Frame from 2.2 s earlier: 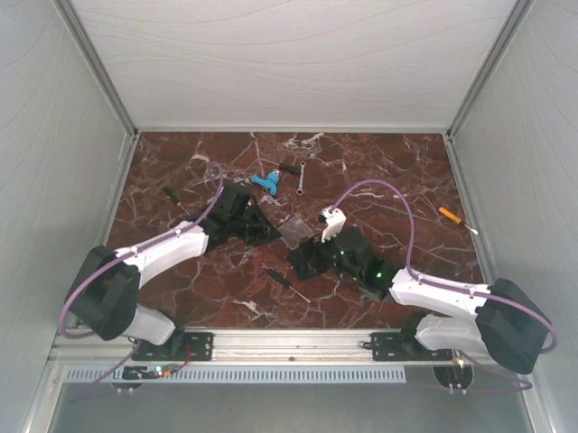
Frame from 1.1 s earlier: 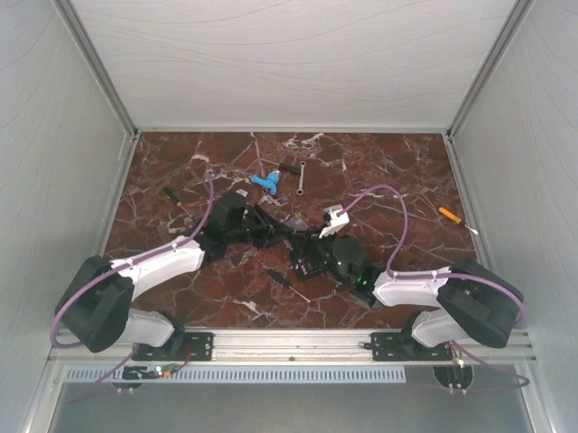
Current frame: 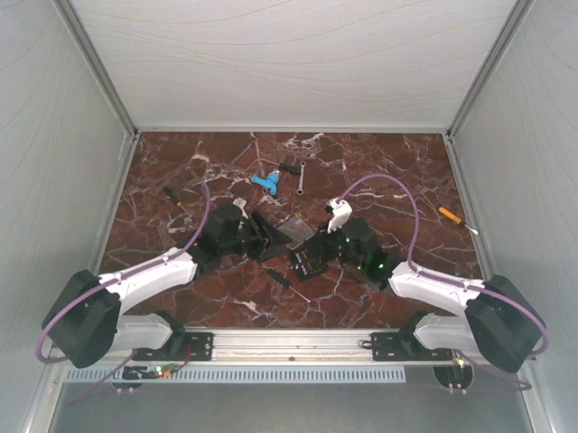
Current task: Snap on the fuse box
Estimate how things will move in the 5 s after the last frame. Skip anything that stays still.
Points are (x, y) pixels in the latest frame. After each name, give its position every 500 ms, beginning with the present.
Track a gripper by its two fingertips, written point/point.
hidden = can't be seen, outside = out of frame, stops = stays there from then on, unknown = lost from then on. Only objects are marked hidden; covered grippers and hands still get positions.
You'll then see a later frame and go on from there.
robot's left gripper: (284, 249)/(291, 239) (285, 262)/(296, 256) (293, 273)/(301, 270) stops
robot's right gripper: (305, 242)/(306, 242) (316, 244)/(317, 244) (317, 255)/(318, 255) (314, 265)/(315, 264) (313, 268)/(315, 267) stops

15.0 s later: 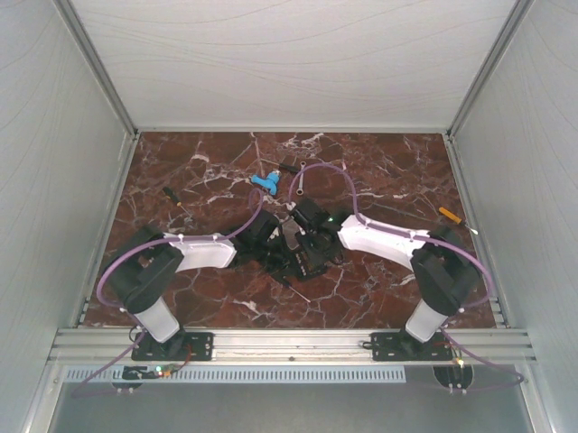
robot's left gripper: (295, 272)/(299, 270) (286, 268)/(297, 263) (240, 224)/(256, 216) (235, 225)/(248, 221) (238, 227)/(248, 225) (241, 227)/(246, 225) (244, 230)/(249, 229) (271, 233)/(277, 234) (284, 234)/(289, 237) (291, 234)/(296, 237) (295, 236)/(300, 240)
robot's right gripper: (312, 266)/(319, 263) (316, 258)/(335, 252) (318, 247)/(346, 241) (318, 247)/(346, 241) (318, 247)/(346, 242) (318, 248)/(346, 242) (314, 250)/(339, 243) (299, 236)/(319, 231) (292, 234)/(304, 232) (296, 232)/(304, 232) (297, 237)/(302, 237)

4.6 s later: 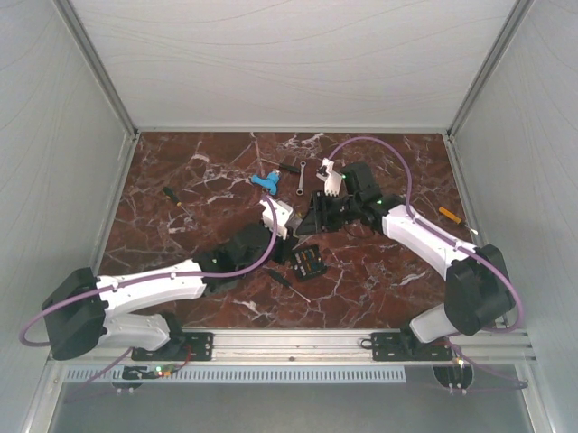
yellow blade fuse: hidden hidden hidden (316, 251) (323, 262) hidden hidden hidden hidden hidden hidden
robot's left gripper: (292, 234)/(297, 237) (296, 237)/(301, 241) (296, 239)/(303, 244) (286, 236)/(302, 243) (287, 268)/(300, 267) (295, 273)/(303, 272) (295, 272)/(302, 271) (295, 274)/(301, 272) (296, 273)/(301, 271) stops
robot's right gripper: (297, 232)/(304, 232) (296, 239)/(301, 239) (298, 243)/(299, 243) (313, 247)/(315, 246) (321, 258)/(323, 257) (317, 261)/(318, 261) (318, 260)/(319, 260) (317, 260)/(318, 259) (316, 262)/(317, 261) (311, 260)/(313, 259) (316, 259)/(318, 258)

